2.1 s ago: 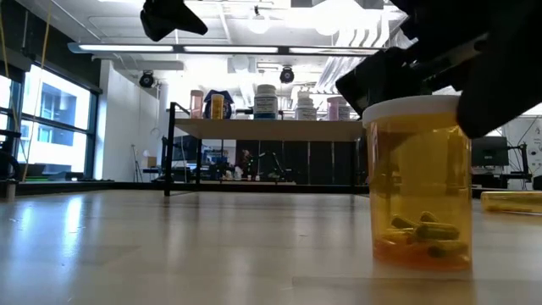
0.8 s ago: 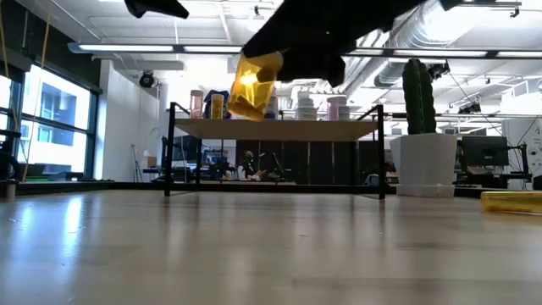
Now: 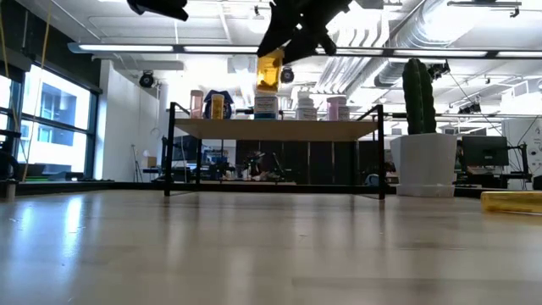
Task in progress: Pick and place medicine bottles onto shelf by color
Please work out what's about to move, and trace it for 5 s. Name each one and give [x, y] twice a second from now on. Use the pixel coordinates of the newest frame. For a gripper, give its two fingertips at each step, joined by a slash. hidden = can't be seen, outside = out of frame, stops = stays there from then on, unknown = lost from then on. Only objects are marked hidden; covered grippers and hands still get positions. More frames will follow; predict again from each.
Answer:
wide amber pill bottle: [269, 69] [279, 41] [295, 8] [299, 75] [300, 87] [300, 98] [300, 105] stops
robot's left gripper: [188, 19]/[187, 7] [190, 30]/[193, 21] [190, 34]/[194, 26] [190, 36]/[194, 29] [190, 36]/[194, 29] [190, 36]/[194, 29] [190, 36]/[194, 28] [188, 38]/[193, 24] [154, 27]/outside [114, 33]/outside [46, 53]/outside
robot's right gripper: [260, 55]/[273, 63] [270, 30]/[282, 35] outside/[299, 2] [290, 66]/[301, 71] [287, 89]/[298, 93] [290, 97]/[301, 101] [289, 97]/[303, 102] [284, 71]/[299, 79] [282, 36]/[297, 45] [294, 20]/[309, 30] [300, 12]/[315, 22]

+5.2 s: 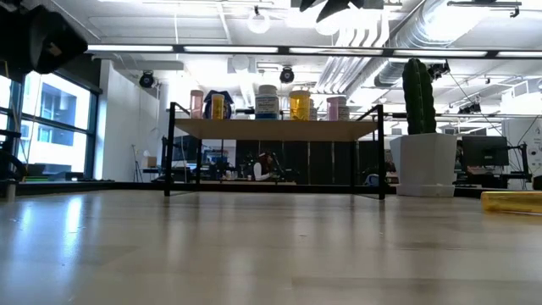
clear pale yellow pill bottle: hidden hidden hidden hidden hidden hidden [19, 107] [174, 54] [227, 69] [239, 74] [239, 92]
robot's left gripper: [23, 69]/outside outside outside outside outside outside [59, 107]/[34, 83] [195, 53]/[190, 34] [236, 65]/[236, 57] [243, 69]/[245, 66] [242, 87]/[244, 85]

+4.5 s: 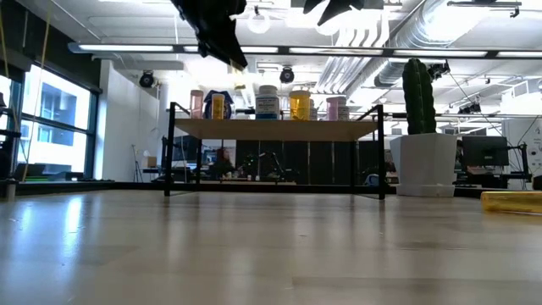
clear pale yellow pill bottle: [239, 74] [239, 92] [237, 104] stops
robot's left gripper: [243, 69]/[245, 66] [242, 87]/[244, 85] [242, 100]/[244, 100] [239, 102]/[240, 101] [239, 102]/[241, 101] [242, 99]/[245, 99] [243, 83]/[247, 82] [240, 69]/[244, 65] [254, 54]/[258, 42] [261, 36]/[264, 19] [270, 46]/[273, 25]
robot's right gripper: [304, 16]/[317, 26] [306, 18]/[320, 27] [306, 18]/[320, 27] [305, 18]/[320, 28] [305, 18]/[320, 27] [305, 18]/[320, 28] [304, 13]/[318, 25] outside/[336, 13] [370, 11]/[382, 22] [418, 19]/[433, 37] [479, 25]/[494, 49]

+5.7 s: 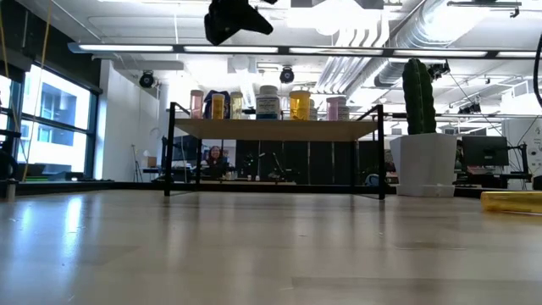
white medicine bottle: hidden hidden hidden hidden hidden [441, 92] [411, 80] [361, 60] [345, 64] [353, 84] [359, 100]
robot's left gripper: [270, 30]/[275, 3] [264, 10]/outside [264, 9]/outside [264, 10]/outside [253, 16]/outside [246, 20]/outside [233, 36]/[235, 21] [226, 46]/[226, 33] stops
robot's right gripper: outside outside outside outside outside [522, 87]/[532, 98] [368, 70]/[379, 78] [338, 49]/[347, 56] [347, 50]/[354, 54] [352, 74]/[357, 78] [358, 98]/[362, 100]

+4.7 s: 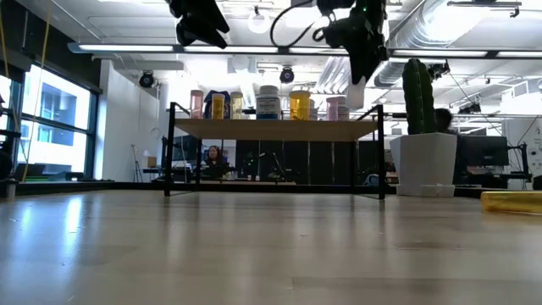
white medicine bottle: [356, 92] [362, 106] [353, 105] stops
robot's left gripper: [225, 47]/[227, 33] [225, 47]/[227, 33] [225, 47]/[227, 33] [224, 48]/[225, 35] [220, 52]/[220, 41] [223, 51]/[222, 41] [223, 50]/[222, 41] [225, 49]/[225, 39] [224, 49]/[225, 39] [224, 50]/[226, 38] [225, 54]/[230, 40]
robot's right gripper: [356, 85]/[360, 89] [361, 101]/[364, 103] [353, 100]/[358, 104] [352, 85]/[362, 90] [365, 44]/[376, 51] [402, 49]/[417, 54] [438, 79]/[457, 86] [483, 128]/[504, 133] [512, 176]/[533, 179] [523, 208]/[540, 209] [540, 212]/outside

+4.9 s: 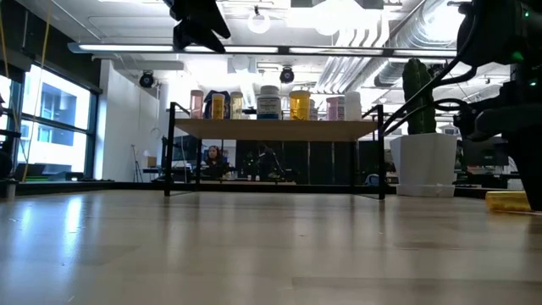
slim amber pill bottle: [527, 202] [504, 174] [438, 105] [373, 42] [335, 9] hidden hidden hidden hidden hidden hidden
robot's left gripper: [224, 52]/[228, 39] [225, 55]/[232, 38] [224, 45]/[232, 22] [232, 21]/outside outside outside outside outside outside outside outside
robot's right gripper: [540, 212]/outside [525, 189]/[528, 192] [449, 109]/[446, 116] [381, 50]/[377, 57] [337, 24]/[332, 25] [301, 5]/[296, 0] outside outside outside outside outside

